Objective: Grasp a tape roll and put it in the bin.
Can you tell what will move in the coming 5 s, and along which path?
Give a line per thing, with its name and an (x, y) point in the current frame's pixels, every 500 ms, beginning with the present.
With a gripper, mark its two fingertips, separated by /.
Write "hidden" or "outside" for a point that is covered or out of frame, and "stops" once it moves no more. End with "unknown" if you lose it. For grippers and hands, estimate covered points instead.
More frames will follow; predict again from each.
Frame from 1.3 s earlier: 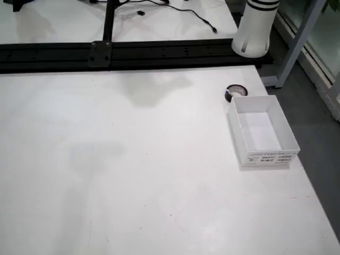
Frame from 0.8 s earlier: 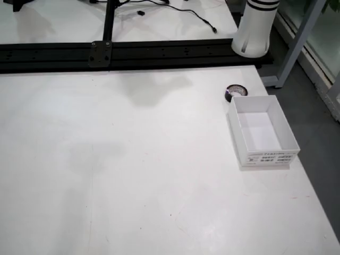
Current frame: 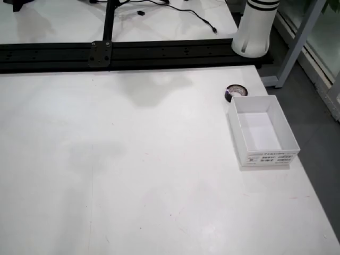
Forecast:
red two-finger gripper: outside outside outside (194, 49)/(206, 52) (205, 57)/(217, 60) (216, 65)/(228, 68) (226, 73)/(237, 77) (227, 81)/(237, 85) (224, 86)/(234, 90) (225, 90)/(233, 93) (227, 94)/(232, 96)

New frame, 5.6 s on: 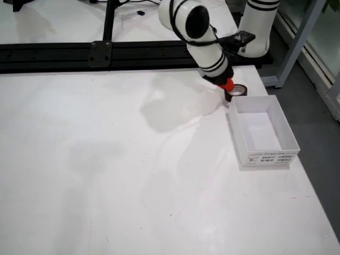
black tape roll: (236, 94) (235, 82) (251, 78) (266, 81) (273, 92) (270, 102) (256, 120) (249, 129) stops
red two-finger gripper: (226, 90)/(230, 92) (224, 79)/(228, 81) (239, 77)/(244, 77) (252, 80)/(258, 80) (258, 92)/(264, 92) (255, 101)/(261, 100) (248, 105)/(257, 105) (249, 103)/(255, 104) (249, 88)/(251, 88) (235, 60)/(237, 60) (200, 19)/(202, 19)

